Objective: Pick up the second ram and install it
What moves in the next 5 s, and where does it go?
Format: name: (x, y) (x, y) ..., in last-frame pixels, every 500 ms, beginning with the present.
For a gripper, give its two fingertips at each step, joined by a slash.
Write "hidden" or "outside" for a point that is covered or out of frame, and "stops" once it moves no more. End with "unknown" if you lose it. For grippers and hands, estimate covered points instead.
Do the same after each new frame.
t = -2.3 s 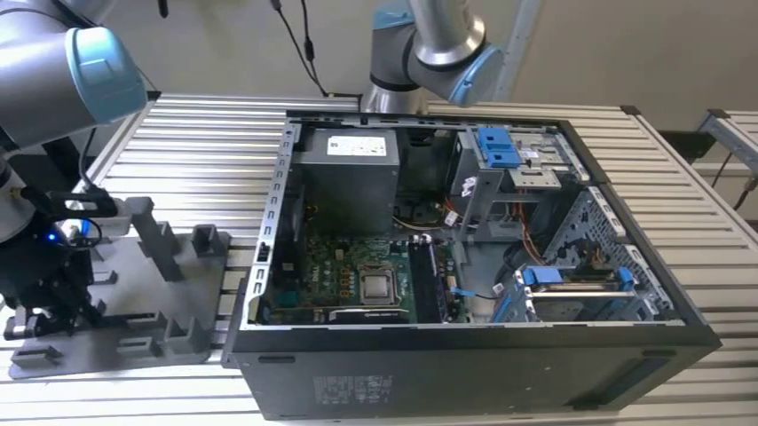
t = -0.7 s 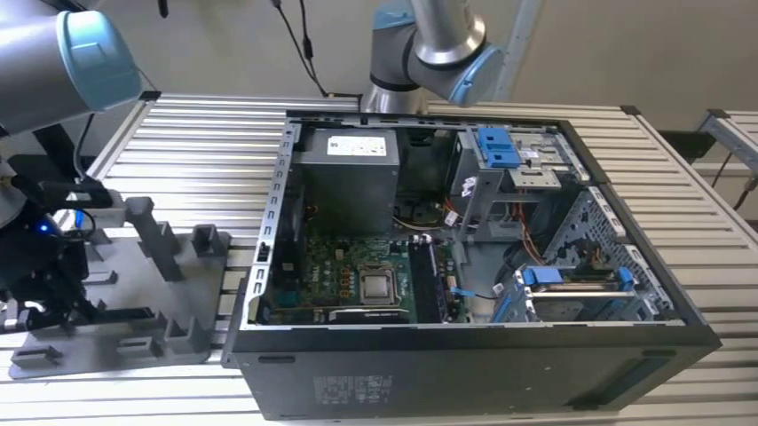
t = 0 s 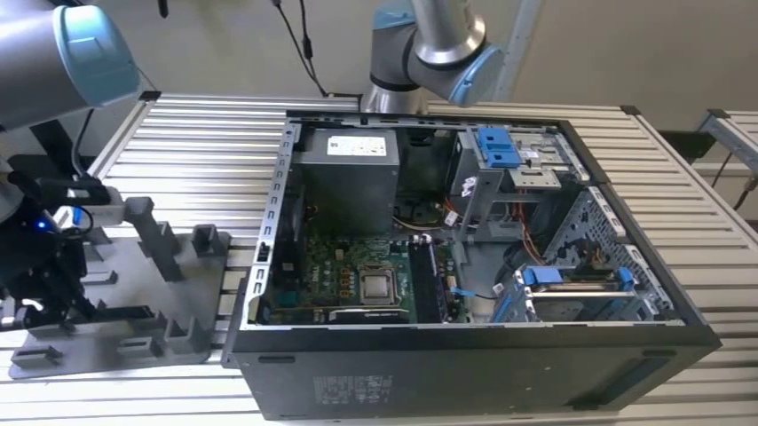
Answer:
RAM stick: (86, 315) (86, 314) (84, 312) (83, 310) (81, 308) (80, 307) (78, 305) (77, 303) (75, 301) stops
gripper: (87, 319)/(85, 322) (85, 318)/(84, 321) (84, 316)/(82, 319) (82, 314)/(80, 317) (79, 312)/(78, 315) (78, 310)/(76, 313) (76, 308)/(74, 312) (74, 307)/(73, 310) (72, 305)/(71, 308) stops

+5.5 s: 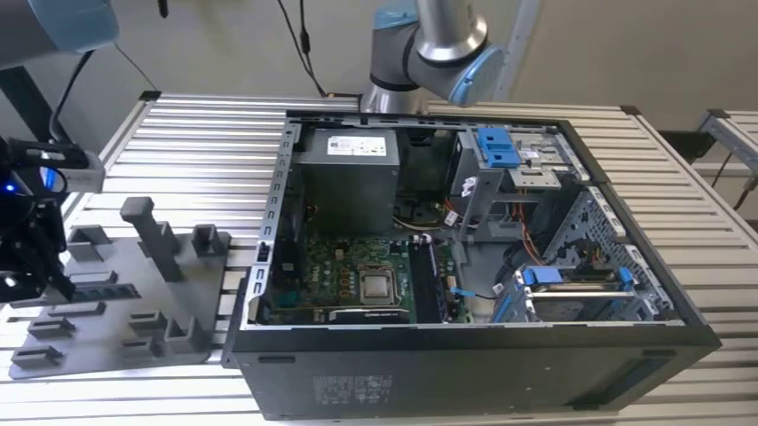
RAM stick: (70, 295) (68, 292) (66, 289) (64, 286) (61, 283) (59, 280) (56, 277) (53, 274) (50, 270) (48, 267) (45, 263)
gripper: (66, 299)/(65, 302) (63, 296)/(62, 299) (61, 293)/(59, 297) (58, 291)/(56, 294) (55, 287)/(53, 291) (52, 284)/(50, 288) (49, 281)/(47, 285) (46, 278)/(44, 281) (42, 275)/(40, 278) (39, 271)/(37, 275) (35, 268)/(33, 271)

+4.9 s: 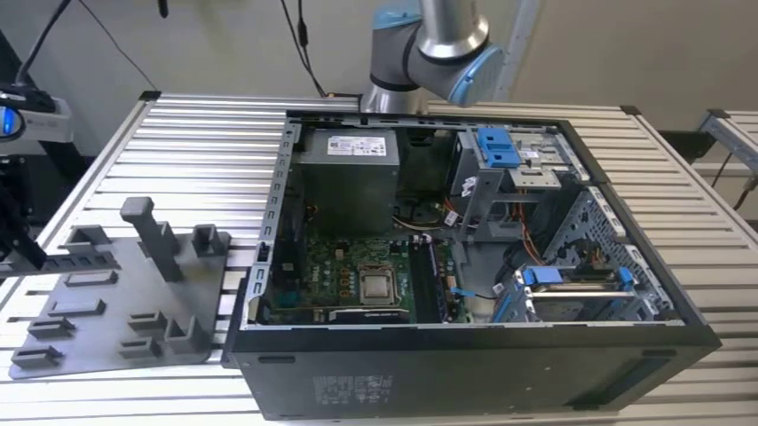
RAM stick: (46, 264) (43, 260) (40, 257) (37, 253) (34, 249) (31, 246) (28, 242) (25, 238) (21, 233) (17, 229) (13, 224)
gripper: (36, 268)/(34, 272) (32, 265)/(31, 268) (29, 262)/(27, 265) (24, 257)/(22, 260) (20, 252)/(18, 256) (17, 249)/(15, 252) (16, 245)/(14, 249) (15, 242)/(13, 246) (11, 238)/(9, 242) (6, 233)/(4, 236) (1, 227)/outside

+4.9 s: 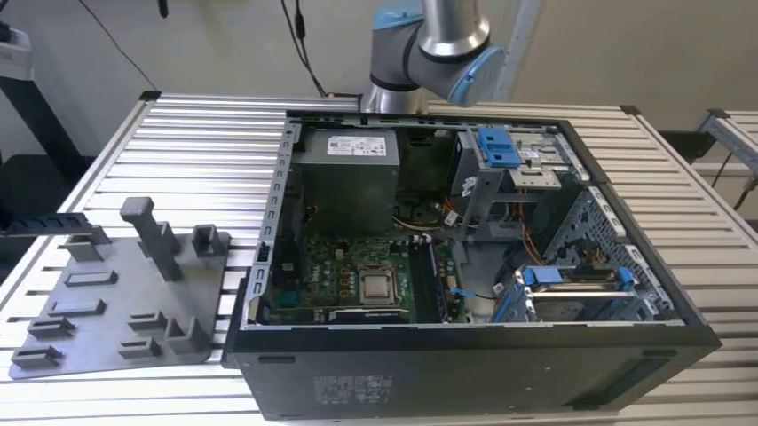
RAM stick: (14, 225) (11, 220) (7, 215) (4, 209) (2, 208) (2, 208) (5, 208) (10, 208) (21, 208) (30, 208) (38, 208)
gripper: (2, 228)/outside outside outside outside outside outside outside outside (5, 211)/(2, 215) (15, 211)/(12, 215) (26, 211)/(24, 214)

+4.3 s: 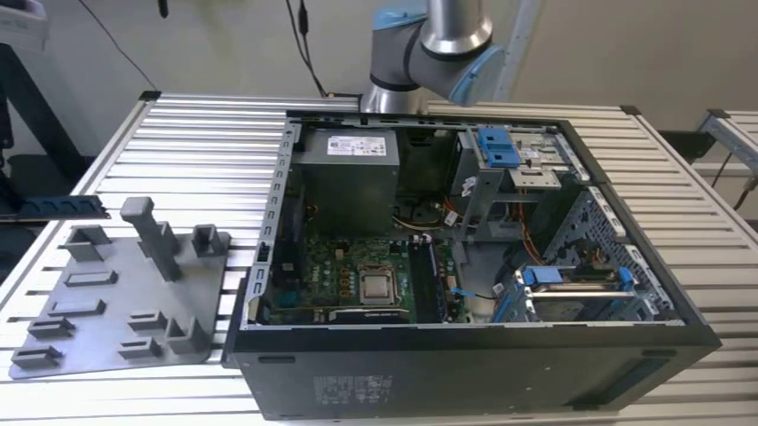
RAM stick: (27, 208) (35, 208) (42, 208) (50, 208) (58, 208) (64, 208) (70, 208) (77, 208) (89, 208) (102, 208) (116, 208)
gripper: (11, 211)/(8, 215) (22, 211)/(19, 214) (33, 211)/(30, 214) (40, 211)/(38, 214) (48, 211)/(45, 214) (54, 210)/(52, 214) (58, 210)/(56, 214) (65, 210)/(63, 214) (77, 210)/(75, 214) (92, 210)/(90, 213) (106, 210)/(104, 213)

